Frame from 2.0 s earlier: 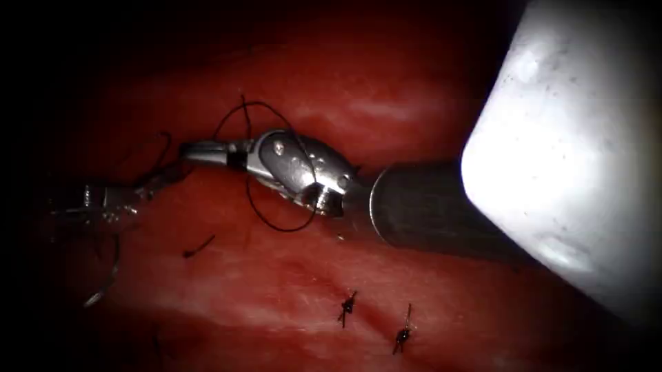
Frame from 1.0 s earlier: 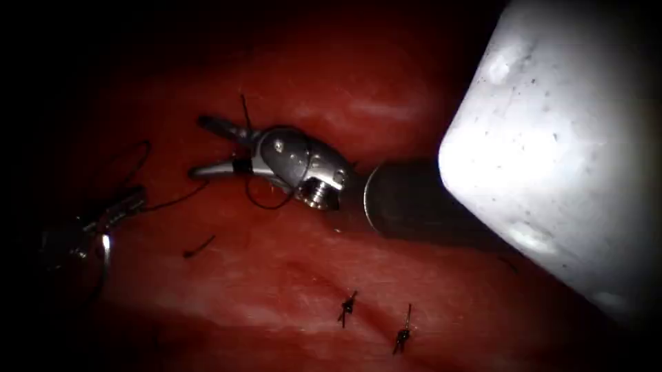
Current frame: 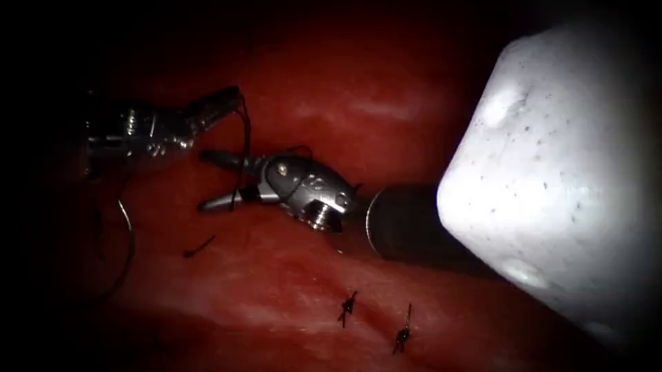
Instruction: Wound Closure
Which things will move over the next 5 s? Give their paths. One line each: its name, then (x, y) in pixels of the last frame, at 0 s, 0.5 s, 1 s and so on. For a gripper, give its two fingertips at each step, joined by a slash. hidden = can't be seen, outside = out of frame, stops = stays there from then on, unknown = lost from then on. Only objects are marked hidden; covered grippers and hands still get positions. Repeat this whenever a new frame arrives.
curved suture needle: (125, 255) (126, 253) (123, 257) (121, 262) (124, 262) (127, 267) (129, 276) (130, 279) (130, 279) (128, 271) (123, 262)
black suture thread: (234, 151) (234, 155) (226, 155) (218, 160) (214, 177) (211, 195) (210, 205) (215, 207) (217, 207) (215, 198) (213, 182)
left gripper: (236, 88)/(241, 100) (239, 100)/(242, 111) (218, 130)/(221, 138) (202, 166)/(204, 174) (188, 219)/(192, 229) (182, 254)/(186, 267) (183, 270)/(186, 285) (188, 275)/(192, 289) (191, 275)/(195, 288) (188, 256)/(192, 270) (190, 226)/(194, 239)
right gripper: (201, 155)/(199, 208) (195, 168)/(199, 213) (198, 151)/(202, 194) (204, 134)/(206, 182) (211, 125)/(207, 177) (214, 128)/(203, 178) (213, 137)/(198, 186) (231, 134)/(210, 182) (240, 130)/(218, 178) (244, 119)/(220, 165) (250, 95)/(221, 135)

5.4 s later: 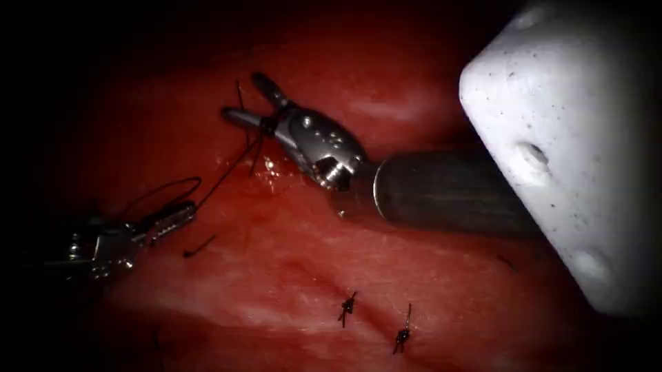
curved suture needle: (118, 254) (110, 253) (97, 230) (114, 148) (123, 97) (125, 69) (121, 52) (117, 48) (116, 52) hidden hidden
black suture thread: (211, 169) (210, 160) (213, 127) (212, 112) (215, 105) (222, 111) (223, 115) (223, 117) (215, 131) (199, 155) (195, 172)
left gripper: (191, 202)/(195, 215) (177, 184)/(182, 196) (150, 100)/(155, 110) (170, 40)/(175, 48) (178, 8)/(183, 16) (183, 5)/(188, 11) (181, 3)/(187, 9) (179, 3)/(184, 9) (145, 35)/(149, 43) (98, 81)/(103, 89) (84, 107)/(89, 117)
right gripper: (254, 75)/(222, 112) (234, 88)/(230, 95) (244, 101)/(240, 108) (232, 139)/(227, 147) (237, 177)/(233, 184) (240, 191)/(236, 198) (244, 201)/(240, 209) (246, 207)/(242, 214) (254, 206)/(235, 236) (264, 192)/(235, 239) (263, 173)/(238, 217)

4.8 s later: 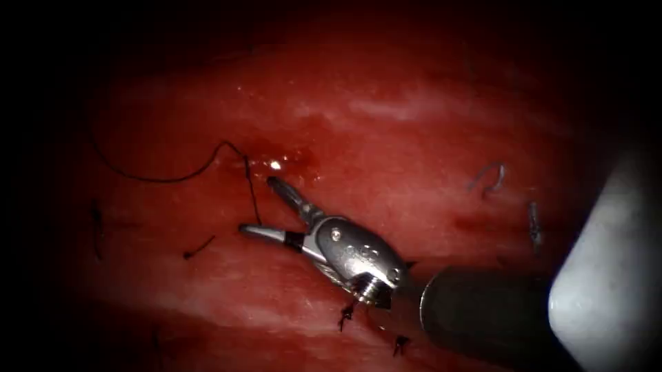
curved suture needle: hidden hidden hidden hidden (103, 165) (111, 163) (116, 161) (115, 162) (113, 167) (107, 207) (98, 282)
black suture thread: (188, 169) (204, 176) (220, 182) (236, 188) (239, 172) (239, 159) (238, 156) (238, 157) (237, 157) (230, 163) (208, 186)
left gripper: (74, 104)/(80, 114) (99, 112)/(104, 122) (124, 120)/(128, 130) (149, 127)/(152, 137) (177, 107)/(181, 117) (194, 92)/(199, 102) (196, 85)/(200, 94) (191, 81)/(195, 90) (186, 83)/(190, 93) (161, 116)/(165, 125) (130, 194)/(134, 203)
right gripper: (269, 180)/(240, 228) (255, 164)/(235, 199) (241, 148)/(231, 170) (227, 132)/(227, 141) (227, 135)/(227, 143) (233, 161)/(243, 176) (232, 180)/(265, 210) (227, 189)/(271, 224) (228, 205)/(250, 221) (227, 205)/(234, 209) (231, 184)/(238, 189)

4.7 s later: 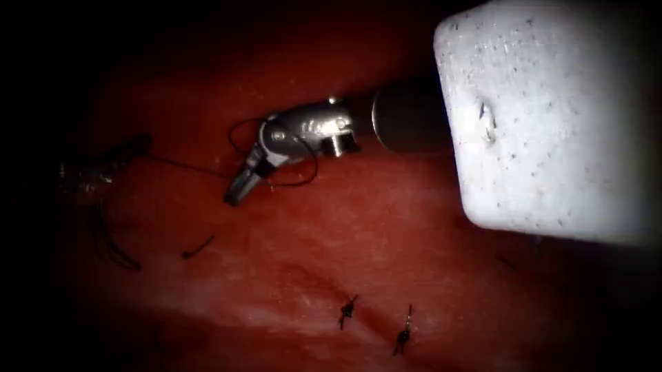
curved suture needle: (103, 231) (95, 316) hidden hidden hidden hidden hidden hidden (116, 304) (116, 271) (121, 267)
black suture thread: (225, 167) (197, 198) (199, 244) (209, 254) (214, 251) (219, 248) (219, 233) (202, 170) (191, 128) (188, 116) (199, 109)
left gripper: (147, 135)/(151, 146) (118, 232)/(122, 242) (139, 333)/(144, 340) outside outside outside outside outside (90, 207)/(95, 215) (81, 188)/(85, 197) (126, 129)/(131, 139)
right gripper: (225, 199)/(233, 204) (235, 174)/(241, 180) (242, 170)/(248, 177) (242, 163)/(249, 170) (236, 150)/(243, 157) (230, 137)/(237, 143) (237, 122)/(242, 134) (283, 90)/(285, 129) (287, 69)/(287, 111) (227, 65)/(227, 72) (208, 95)/(208, 102)

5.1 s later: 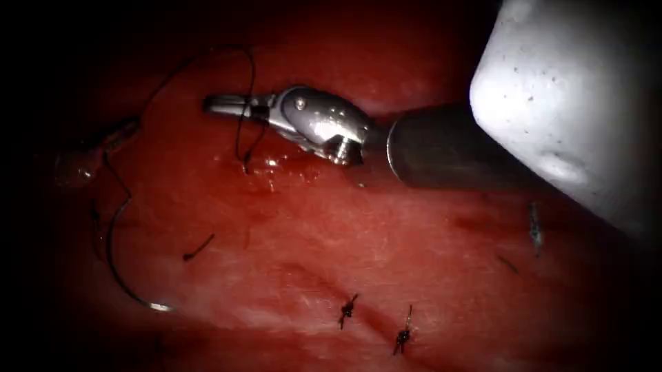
curved suture needle: (122, 267) (126, 263) (126, 264) (127, 264) (127, 263) (128, 263) (132, 262) (132, 262) (120, 248) (143, 236) (156, 241)
black suture thread: (201, 107) (206, 130) (210, 144) (210, 147) (210, 147) (209, 147) (203, 143) (201, 145) (207, 174) (230, 190) (234, 168)
left gripper: (136, 117)/(141, 127) (199, 115)/(204, 124) (212, 102)/(216, 112) (214, 99)/(218, 110) (217, 100)/(221, 110) (220, 100)/(224, 110) (210, 148)/(214, 160) (205, 191)/(209, 203) (204, 243)/(208, 254) (209, 274)/(214, 285) (205, 220)/(210, 232)
right gripper: (204, 101)/(204, 109) (187, 125)/(186, 134) (181, 139)/(184, 178) (176, 142)/(179, 189) (171, 142)/(174, 191) (166, 142)/(168, 193) (174, 109)/(173, 166) (179, 89)/(176, 149) (190, 79)/(179, 133) (225, 84)/(204, 132) (261, 86)/(237, 122)

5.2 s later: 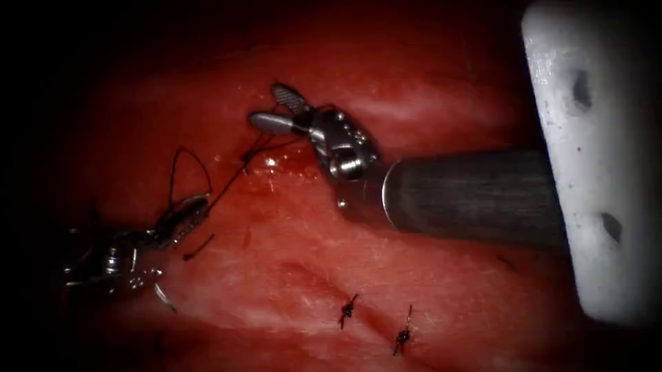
curved suture needle: (161, 243) (161, 243) (161, 243) (161, 243) (161, 243) (161, 243) (158, 242) (160, 222) (165, 178) (171, 134) (175, 107)
black suture thread: (236, 159) (240, 155) (244, 155) (245, 155) (242, 156) (236, 157) (225, 150) (219, 134) (219, 122) (219, 110) (219, 103)
left gripper: (204, 198)/(209, 211) (209, 190)/(213, 202) (212, 189)/(217, 202) (216, 191)/(220, 203) (211, 193)/(216, 205) (202, 193)/(207, 205) (187, 173)/(193, 184) (176, 131)/(181, 140) (182, 85)/(187, 93) (187, 40)/(192, 47) (190, 12)/(195, 20)
right gripper: (275, 87)/(250, 118) (285, 88)/(260, 118) (292, 91)/(267, 121) (300, 92)/(272, 119) (289, 86)/(259, 110) (280, 90)/(251, 114) (265, 100)/(246, 119) (252, 116)/(247, 125) (247, 137)/(242, 146) (241, 159)/(237, 167) (238, 172)/(234, 180)

